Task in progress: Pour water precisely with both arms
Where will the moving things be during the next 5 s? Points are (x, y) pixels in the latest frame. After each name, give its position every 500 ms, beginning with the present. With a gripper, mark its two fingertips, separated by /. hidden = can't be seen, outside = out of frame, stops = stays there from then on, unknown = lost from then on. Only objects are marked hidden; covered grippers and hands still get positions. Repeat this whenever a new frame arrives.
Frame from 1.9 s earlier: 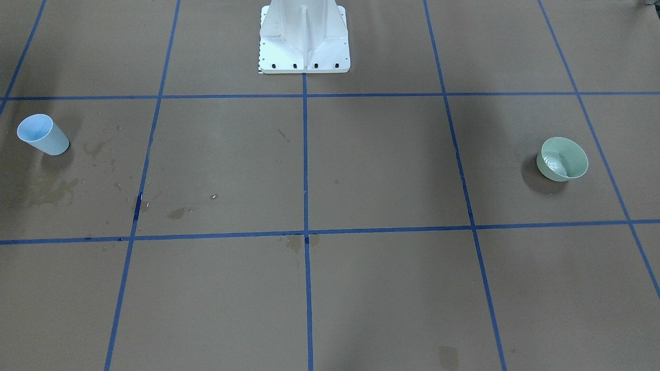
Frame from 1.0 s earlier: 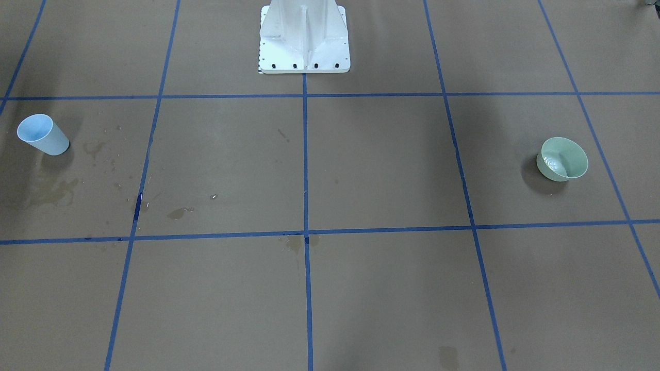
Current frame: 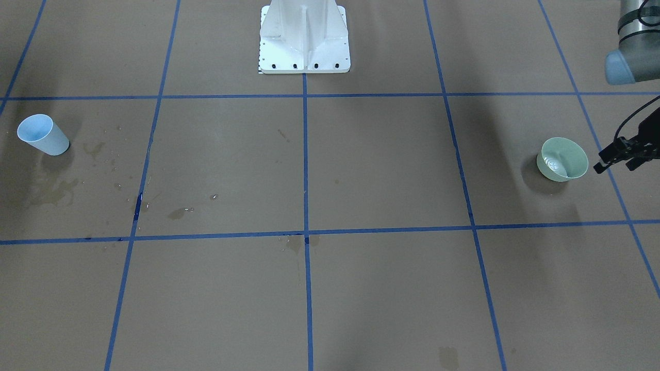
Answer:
pale green bowl: (562, 159) (562, 159) (562, 159) (565, 158) (547, 164) (520, 173) (448, 180) (363, 187) (305, 193) stops
robot's left gripper: (627, 169)/(596, 171) (598, 165)/(569, 166) (600, 158)/(571, 158) (590, 159)/(578, 159) (576, 158)/(575, 158) (550, 170)/(549, 170) (425, 178)/(424, 178) (337, 177)/(336, 177) (327, 186)/(327, 186) (337, 184)/(317, 190) (358, 172)/(322, 183)

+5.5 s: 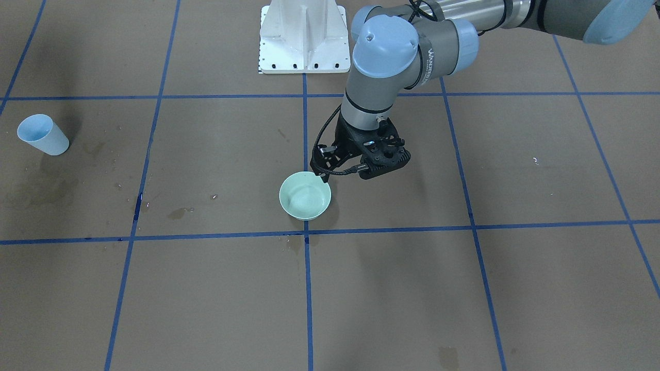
robot's right gripper: outside outside outside (11, 85)/outside (40, 89)/(1, 70) (82, 96)/(46, 79) (82, 108)/(48, 91) (73, 117)/(41, 99) (60, 128)/(29, 110) (61, 133)/(30, 114) (60, 137)/(29, 117)

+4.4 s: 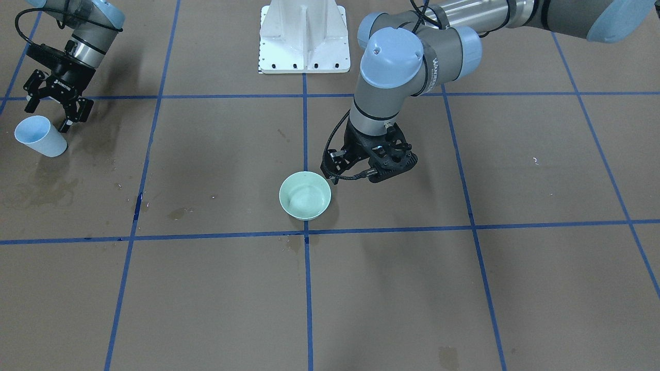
light blue cup: (40, 136) (40, 136) (40, 136) (40, 136) (37, 139) (34, 141) (31, 146) (30, 158) (29, 170) (78, 176) (142, 179)
robot's right gripper: (59, 132)/(28, 113) (60, 136)/(30, 117) (59, 142)/(29, 123) (59, 145)/(29, 125) (54, 154)/(24, 134) (51, 160)/(24, 143) (42, 166)/(20, 151) (32, 179)/(1, 169) (44, 187)/(6, 185) (113, 191)/(76, 199) (165, 189)/(134, 204)

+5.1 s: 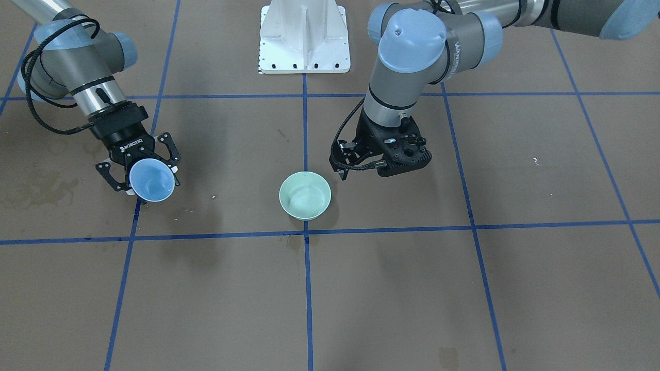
light blue cup: (152, 179) (201, 177) (238, 168) (274, 158) (282, 160) (283, 160) (284, 159) (288, 163) (291, 166) stops
robot's left gripper: (381, 166)/(343, 175) (434, 169)/(395, 174) (469, 172)/(430, 176) (481, 173)/(442, 177) (490, 175)/(450, 179) stops
robot's right gripper: (174, 188)/(144, 204) (220, 180)/(196, 199) (258, 167)/(238, 187) (285, 160)/(266, 179) (289, 161)/(270, 179) (290, 157)/(271, 174) (289, 154)/(270, 172) (290, 155)/(271, 172) (293, 161)/(274, 178) stops

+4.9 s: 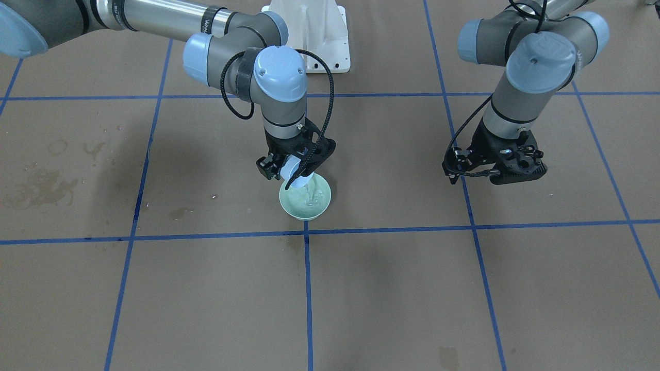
light blue cup: (295, 170) (290, 169) (278, 168) (183, 171) (88, 168) (3, 134) (32, 126) (61, 118) (82, 114) (87, 115) (92, 117)
robot's right gripper: (297, 160)/(278, 178) (295, 163)/(276, 181) (292, 161)/(271, 180) (240, 171)/(211, 187) (115, 180)/(78, 182) (13, 150)/outside (30, 144)/outside (77, 137)/(46, 131) (105, 135)/(77, 130) (109, 138)/(82, 133) (113, 138)/(86, 134)

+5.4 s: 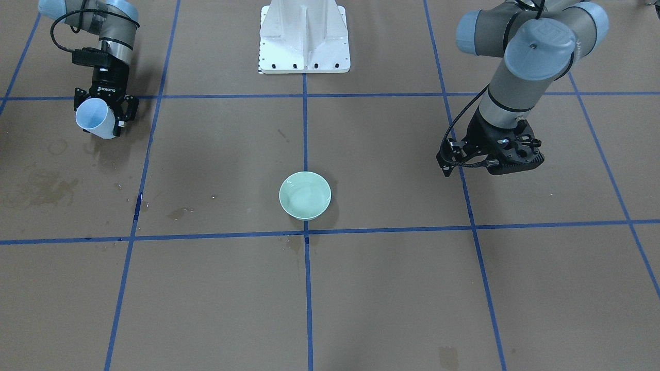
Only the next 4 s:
robot's right gripper: (115, 137)/(88, 133) (115, 137)/(87, 133) (120, 135)/(83, 130) (125, 132)/(89, 128) (130, 128)/(94, 125) (130, 125)/(95, 122) (119, 121)/(82, 119) (113, 117)/(74, 115) (109, 113)/(71, 111)

